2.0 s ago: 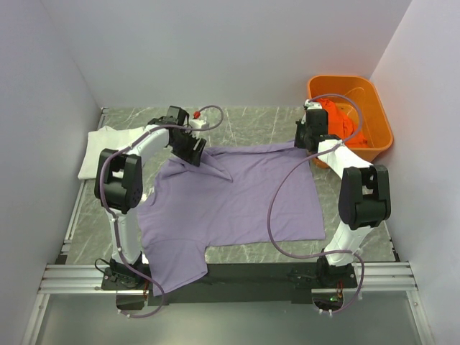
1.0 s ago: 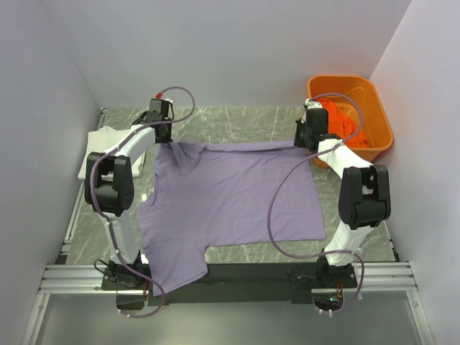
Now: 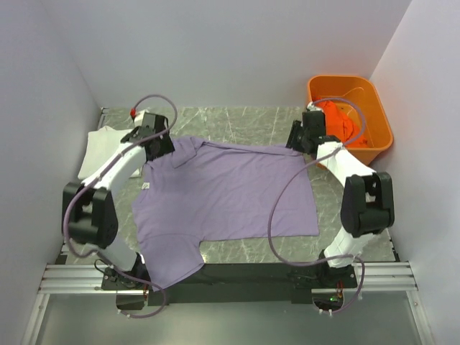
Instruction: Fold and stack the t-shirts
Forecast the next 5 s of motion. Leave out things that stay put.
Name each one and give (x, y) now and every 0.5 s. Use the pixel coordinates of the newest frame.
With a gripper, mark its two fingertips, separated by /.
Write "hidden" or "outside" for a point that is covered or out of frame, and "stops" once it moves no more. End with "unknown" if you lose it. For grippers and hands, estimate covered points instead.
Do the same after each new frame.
robot's left gripper: (146, 159)/(166, 151) (155, 191)/(171, 181) (165, 155)/(173, 149) (170, 162)/(175, 158) (173, 160)/(173, 160) (168, 147)/(168, 147) (163, 141)/(163, 141) (162, 137)/(162, 137) (162, 136)/(162, 136) (158, 131)/(158, 131) (156, 130)/(156, 130)
robot's right gripper: (287, 144)/(297, 147) (277, 173)/(286, 176) (274, 153)/(281, 157) (273, 150)/(279, 154) (273, 149)/(279, 152) (276, 145)/(283, 149) (277, 143)/(285, 150) (275, 146)/(282, 153) (270, 147)/(276, 154) (272, 149)/(277, 154) (279, 151)/(279, 151)

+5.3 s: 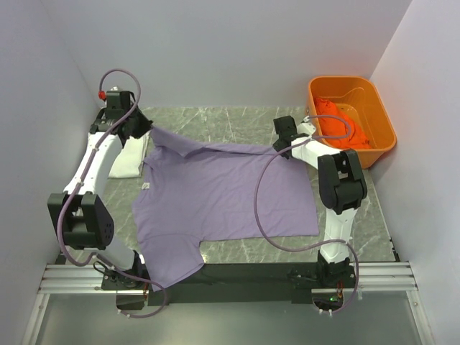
robot's left gripper: (152, 126)/(152, 126) (150, 124)/(150, 124) (150, 127)/(150, 127) (149, 126)/(149, 126) (147, 128)/(147, 128) (145, 134)/(145, 134) (147, 145)/(147, 145) (149, 163)/(149, 163) (154, 182)/(154, 182) (158, 192)/(158, 192) (155, 214)/(162, 199)
robot's right gripper: (282, 150)/(282, 150) (278, 148)/(282, 152) (276, 149)/(280, 154) (277, 152)/(277, 152) (280, 151)/(280, 151) (282, 148)/(284, 149) (277, 147)/(283, 150) (275, 148)/(281, 150) (274, 148)/(280, 150) (274, 148)/(281, 150) (244, 161)/(251, 163)

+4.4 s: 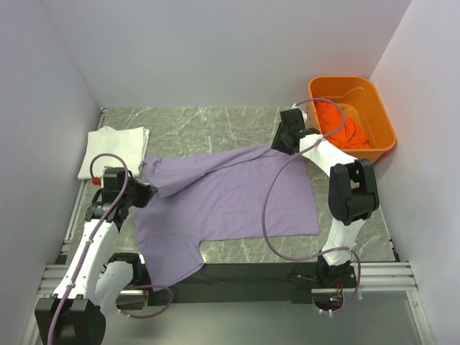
robot's left gripper: (156, 189)/(156, 189) (158, 214)/(163, 202) (143, 178)/(154, 167) (147, 164)/(155, 157) (144, 164)/(144, 164) (137, 159)/(154, 148) (178, 188)/(192, 187) (183, 194)/(191, 195) (177, 185)/(180, 186) (182, 187)/(189, 188) (185, 184)/(185, 184)
robot's right gripper: (274, 147)/(281, 150) (252, 158)/(259, 160) (219, 169)/(224, 170) (218, 170)/(223, 172) (219, 172)/(224, 174) (225, 170)/(231, 172) (239, 172)/(244, 174) (239, 174)/(246, 176) (221, 175)/(226, 178) (216, 176)/(221, 178) (208, 177)/(213, 179)

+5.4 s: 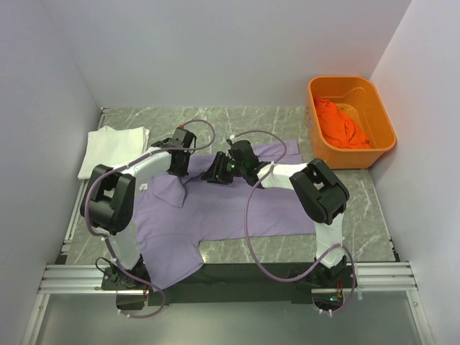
robot's left gripper: (178, 174)/(180, 175) (162, 165)/(175, 166) (174, 176)/(191, 175) (177, 190)/(189, 191) (177, 188)/(177, 188) (171, 185)/(171, 185) (171, 196)/(171, 196) (163, 209)/(172, 209) (186, 195)/(193, 194) (191, 193)/(193, 193) (190, 192)/(193, 193)
robot's right gripper: (202, 178)/(207, 180) (204, 179)/(209, 181) (211, 179)/(216, 180) (218, 178)/(223, 180) (219, 178)/(224, 180) (219, 178)/(224, 180) (210, 177)/(216, 179) (205, 183)/(212, 185) (223, 170)/(231, 173) (232, 172)/(239, 175) (231, 172)/(238, 175)

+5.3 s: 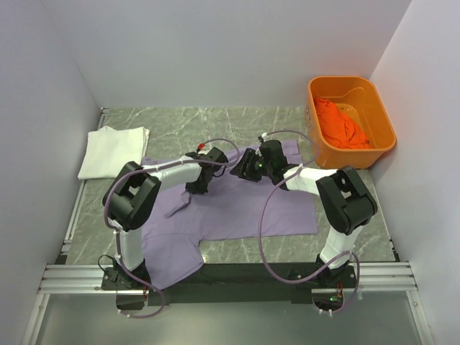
robot's left gripper: (190, 192)/(193, 192) (192, 191)/(194, 191) (184, 184)/(184, 184) (180, 171)/(180, 171) (164, 172)/(180, 168) (173, 180)/(181, 173) (174, 182)/(181, 175) (177, 181)/(179, 179) (181, 178)/(181, 178) (190, 186)/(190, 186) (196, 207)/(202, 196)

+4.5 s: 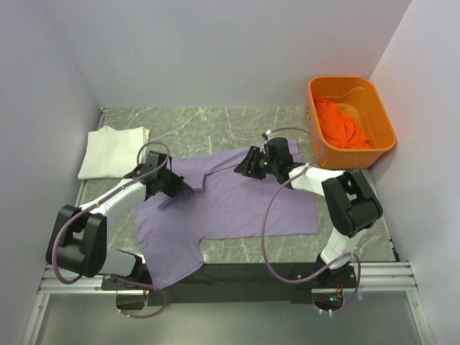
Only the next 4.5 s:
purple t-shirt: (218, 203) (218, 203) (218, 203) (215, 204) (208, 207) stops
robot's left gripper: (191, 188)/(191, 188) (194, 207)/(201, 195) (165, 190)/(175, 178) (154, 204)/(162, 193) (135, 214)/(146, 199) (121, 197)/(138, 179) stops
robot's right gripper: (235, 170)/(242, 172) (237, 172)/(244, 174) (254, 171)/(263, 173) (267, 189)/(277, 191) (273, 159)/(281, 162) (274, 150)/(280, 154) (275, 153)/(282, 157) (278, 154)/(281, 156) (283, 154)/(283, 154) (287, 153)/(287, 153)

